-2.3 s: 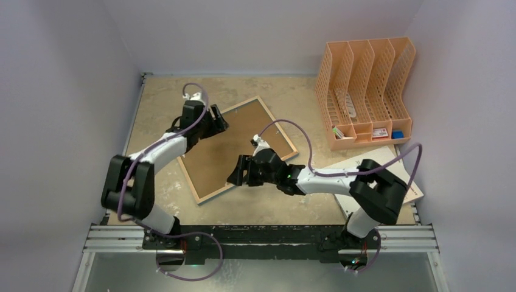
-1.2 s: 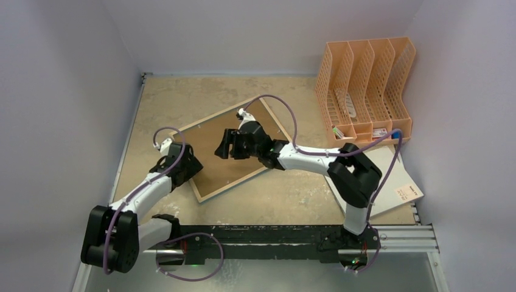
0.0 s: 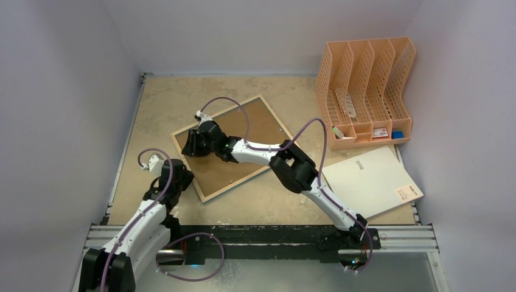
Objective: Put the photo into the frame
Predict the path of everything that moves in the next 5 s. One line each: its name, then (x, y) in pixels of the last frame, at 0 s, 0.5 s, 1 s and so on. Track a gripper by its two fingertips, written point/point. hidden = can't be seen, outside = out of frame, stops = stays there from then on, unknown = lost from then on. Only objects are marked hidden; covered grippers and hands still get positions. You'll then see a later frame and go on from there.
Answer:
robot's left gripper: (187, 177)/(190, 173) (189, 173)/(191, 171) (185, 171)/(187, 169) (169, 161)/(176, 152) (175, 159)/(185, 147) (178, 152)/(183, 147) (180, 151)/(184, 147) (180, 151)/(184, 147) (181, 153)/(185, 149) (182, 154)/(186, 150) (183, 159)/(188, 155)
robot's right gripper: (183, 153)/(189, 152) (179, 154)/(185, 153) (182, 152)/(187, 151) (188, 148)/(193, 147) (202, 154)/(208, 152) (217, 155)/(222, 153) (233, 183)/(240, 182) (215, 204)/(220, 202) (213, 197)/(219, 195) stops

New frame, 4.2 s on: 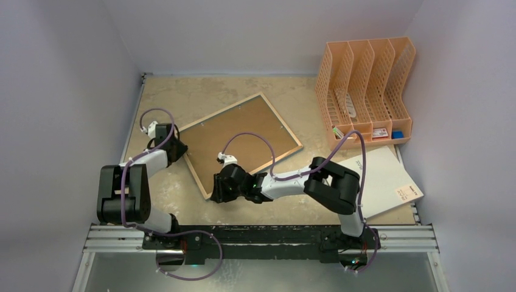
robot's left gripper: (181, 153)/(185, 149) (182, 156)/(187, 152) (183, 159)/(187, 155) (177, 162)/(186, 154) (182, 164)/(193, 157) (183, 163)/(191, 158) (183, 163)/(191, 158) (183, 163)/(191, 157) (180, 163)/(188, 157) (178, 162)/(188, 154) (179, 160)/(191, 153)
robot's right gripper: (212, 197)/(218, 195) (210, 199)/(216, 197) (209, 199)/(215, 198) (211, 198)/(217, 196) (219, 195)/(225, 194) (213, 194)/(226, 192) (217, 187)/(225, 185) (205, 188)/(213, 186) stops

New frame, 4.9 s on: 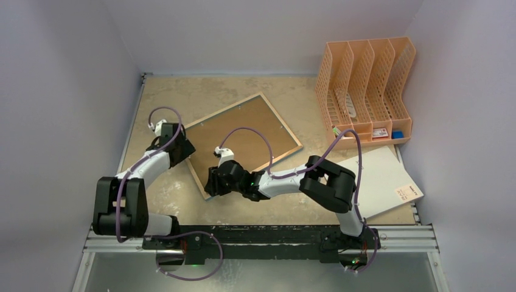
blue picture frame with brown backing: (238, 142) (238, 142) (238, 143) (238, 144) (237, 144) (236, 145) (237, 146) (243, 149) stops
robot's left gripper: (179, 158)/(190, 150) (182, 160)/(188, 155) (178, 162)/(187, 155) (171, 140)/(189, 129) (192, 123)/(208, 117) (196, 125)/(211, 120) (191, 146)/(204, 140) (201, 170)/(214, 163) (187, 168)/(198, 158) (178, 174)/(187, 161) (172, 183)/(180, 169)
robot's right gripper: (205, 190)/(213, 188) (205, 190)/(213, 188) (206, 190)/(213, 188) (213, 191)/(223, 188) (245, 191)/(260, 191) (253, 170)/(266, 174) (262, 152)/(276, 153) (272, 141)/(288, 143) (222, 133)/(238, 133) (202, 151)/(211, 151) (204, 153)/(210, 153)

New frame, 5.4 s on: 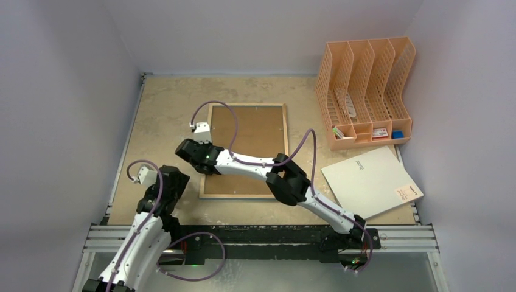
blue picture frame with brown backing: (246, 150) (250, 146) (251, 139) (252, 136) (246, 126) (235, 119) (230, 114) (233, 115) (237, 120) (249, 126) (261, 134)
robot's left gripper: (176, 190)/(184, 176) (194, 180)/(203, 168) (211, 174)/(218, 165) (220, 171)/(222, 169) (211, 148)/(215, 146) (198, 127)/(204, 127) (198, 117)/(204, 119) (201, 117)/(206, 120) (204, 120)/(209, 123) (215, 107)/(224, 120) (204, 104)/(217, 107)
robot's right gripper: (206, 153)/(208, 152) (211, 154)/(211, 154) (212, 138)/(212, 138) (209, 136)/(220, 135) (239, 95)/(260, 99) (239, 107)/(261, 110) (231, 100)/(251, 105) (224, 83)/(242, 92) (229, 87)/(247, 96) (246, 97)/(260, 104) (270, 112)/(283, 120)

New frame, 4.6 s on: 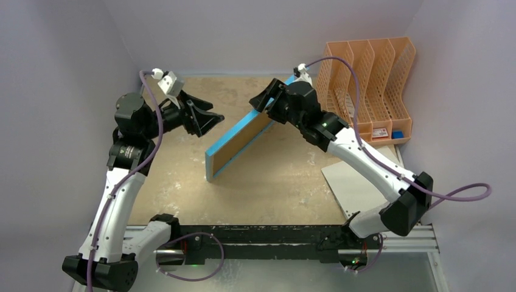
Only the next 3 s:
blue picture frame with brown backing: (252, 128) (264, 136) (260, 140) (247, 142) (243, 144) stops
robot's left gripper: (213, 104)/(223, 115) (202, 105)/(215, 107) (202, 131)/(214, 125) (198, 143)/(211, 135) (188, 147)/(201, 138) (190, 152)/(203, 143) (182, 128)/(196, 119)
robot's right gripper: (252, 100)/(266, 107) (278, 117)/(289, 124) (282, 128)/(290, 130) (270, 134)/(277, 135) (267, 133)/(277, 134) (275, 130)/(288, 133) (298, 105)/(314, 109)

